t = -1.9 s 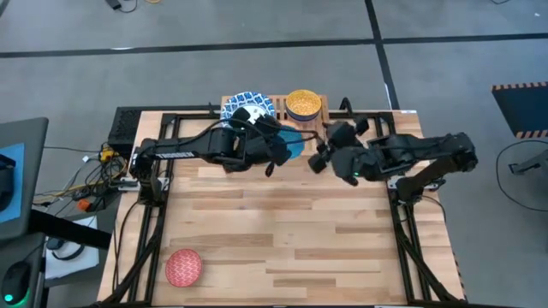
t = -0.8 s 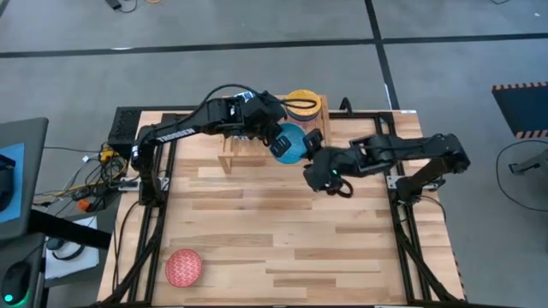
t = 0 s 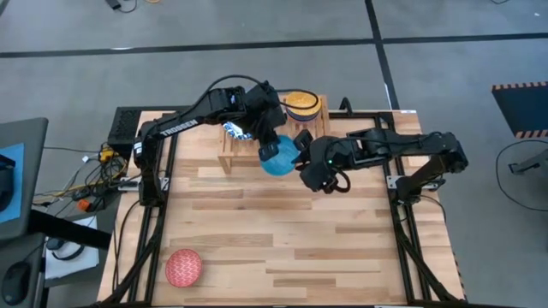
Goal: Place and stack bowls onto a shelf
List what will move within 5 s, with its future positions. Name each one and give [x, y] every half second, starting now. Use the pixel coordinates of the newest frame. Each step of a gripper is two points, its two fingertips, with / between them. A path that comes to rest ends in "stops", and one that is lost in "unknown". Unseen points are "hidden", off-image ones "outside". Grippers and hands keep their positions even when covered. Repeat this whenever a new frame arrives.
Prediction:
blue bowl: [279, 156] [278, 160] [273, 162] [261, 155] [262, 138] [268, 153] [265, 152] [265, 162] [265, 173] stops
robot's left gripper: [280, 144]/[280, 145] [277, 148]/[278, 149] [274, 151]/[275, 152] [259, 143]/[259, 143] [251, 119]/[251, 119] [263, 135]/[263, 135] [260, 138]/[260, 138] [262, 147]/[262, 147] [270, 159]/[270, 160] [270, 163]/[270, 164] [270, 157]/[271, 162]
robot's right gripper: [299, 164]/[296, 159] [298, 169]/[295, 164] [295, 173]/[292, 168] [296, 170]/[293, 157] [301, 116]/[306, 108] [291, 152]/[291, 141] [287, 167]/[282, 161] [284, 171]/[279, 165] [284, 183]/[279, 180] stops

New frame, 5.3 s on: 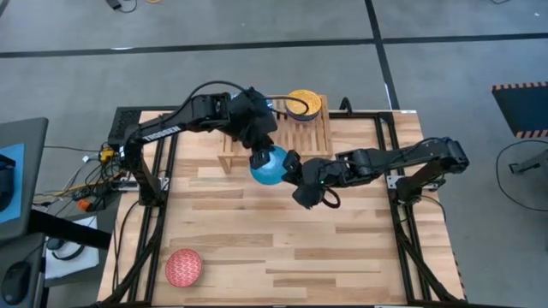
blue bowl: [270, 165] [272, 164] [274, 163] [277, 159] [286, 144] [299, 111] [303, 95] [304, 96] stops
robot's left gripper: [274, 147]/[275, 151] [276, 147]/[276, 148] [275, 149]/[275, 150] [282, 158]/[282, 158] [278, 133]/[278, 133] [248, 111]/[248, 111] [237, 133]/[237, 133] [235, 145]/[235, 145] [235, 147]/[235, 147] [232, 156]/[232, 156] [225, 163]/[226, 165]
robot's right gripper: [284, 177]/[282, 175] [283, 170]/[282, 168] [281, 175]/[280, 173] [284, 173]/[283, 172] [290, 158]/[290, 157] [300, 122]/[300, 121] [301, 113]/[301, 112] [302, 114]/[302, 111] [304, 113]/[303, 110] [301, 117]/[301, 114] [303, 117]/[302, 109]

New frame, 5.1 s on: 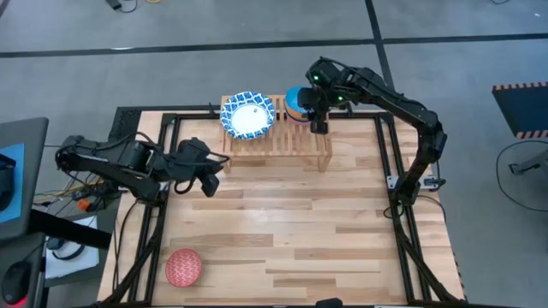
red patterned bowl: [183, 268] [183, 268] [183, 268] [183, 268] [184, 268] [185, 270] [196, 258] [224, 222] [253, 187] [272, 162] [271, 163]
robot's left gripper: [223, 164]/[225, 167] [219, 178]/[222, 182] [200, 212]/[202, 216] [185, 238]/[186, 243] [183, 249]/[184, 254] [185, 252]/[185, 256] [190, 247]/[191, 247] [218, 216]/[218, 216] [247, 175]/[247, 175] [263, 146]/[263, 146] [266, 146]/[266, 146]
robot's right gripper: [302, 118]/[302, 108] [299, 106]/[301, 94] [302, 111]/[306, 100] [303, 144]/[307, 134] [305, 152]/[310, 142] [307, 154]/[311, 144] [309, 167]/[315, 160] [299, 178]/[305, 171] [285, 185]/[289, 178] [289, 170]/[295, 161] [291, 188]/[288, 179]

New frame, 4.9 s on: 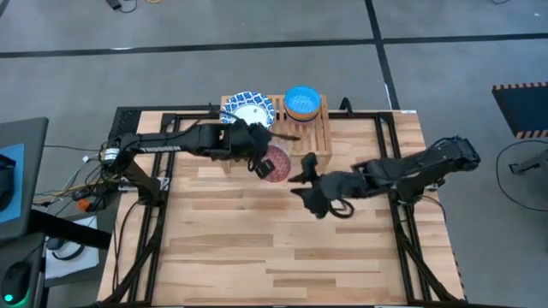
red patterned bowl: [272, 163] [266, 161] [262, 168] [257, 174] [254, 179] [255, 188] [256, 192] [258, 193] [259, 192] [262, 192] [262, 187]
robot's left gripper: [267, 148]/[267, 148] [260, 145]/[260, 146] [258, 153]/[258, 153] [259, 166]/[259, 167] [257, 167]/[257, 167] [259, 175]/[259, 176] [260, 180]/[261, 180] [261, 181]/[262, 182] [262, 179]/[262, 180] [264, 177]/[265, 180] [266, 170]/[267, 172]
robot's right gripper: [290, 190]/[288, 180] [283, 183]/[278, 175] [280, 183]/[274, 176] [279, 183]/[273, 177] [279, 190]/[272, 185] [274, 202]/[268, 197] [276, 207]/[269, 202] [276, 208]/[271, 205] [275, 205]/[271, 202] [273, 203]/[272, 202] [273, 198]/[271, 197]

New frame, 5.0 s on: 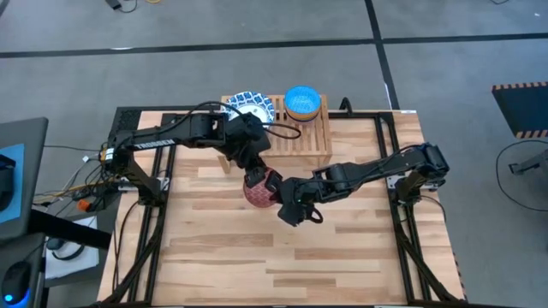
red patterned bowl: [262, 187] [265, 187] [265, 184] [268, 163] [293, 98] [301, 92] [304, 94] [306, 93] [307, 90] stops
robot's left gripper: [266, 170]/[267, 172] [266, 168]/[267, 174] [266, 164]/[269, 173] [250, 138]/[254, 147] [226, 124]/[231, 133] [223, 125]/[228, 135] [222, 124]/[227, 134] [222, 124]/[227, 134] [240, 123]/[246, 133] [274, 105]/[279, 114] [279, 104]/[283, 111]
robot's right gripper: [273, 198]/[271, 197] [273, 198]/[272, 197] [273, 195]/[272, 194] [275, 179]/[274, 178] [292, 122]/[292, 121] [299, 110]/[299, 108] [303, 115]/[302, 113] [305, 111]/[305, 109] [303, 109]/[302, 108] [305, 104]/[305, 102] [297, 104]/[297, 103]

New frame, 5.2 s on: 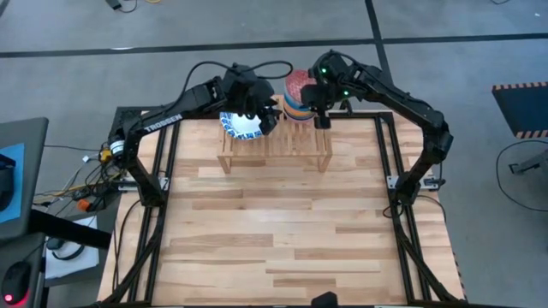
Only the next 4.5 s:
robot's right gripper: [299, 107]/[298, 105] [299, 112]/[299, 110] [300, 112]/[300, 110] [300, 113]/[300, 109] [300, 109]/[299, 103] [300, 108]/[299, 103] [300, 108]/[299, 103] [298, 113]/[297, 104] [302, 117]/[300, 102] [304, 124]/[302, 110]

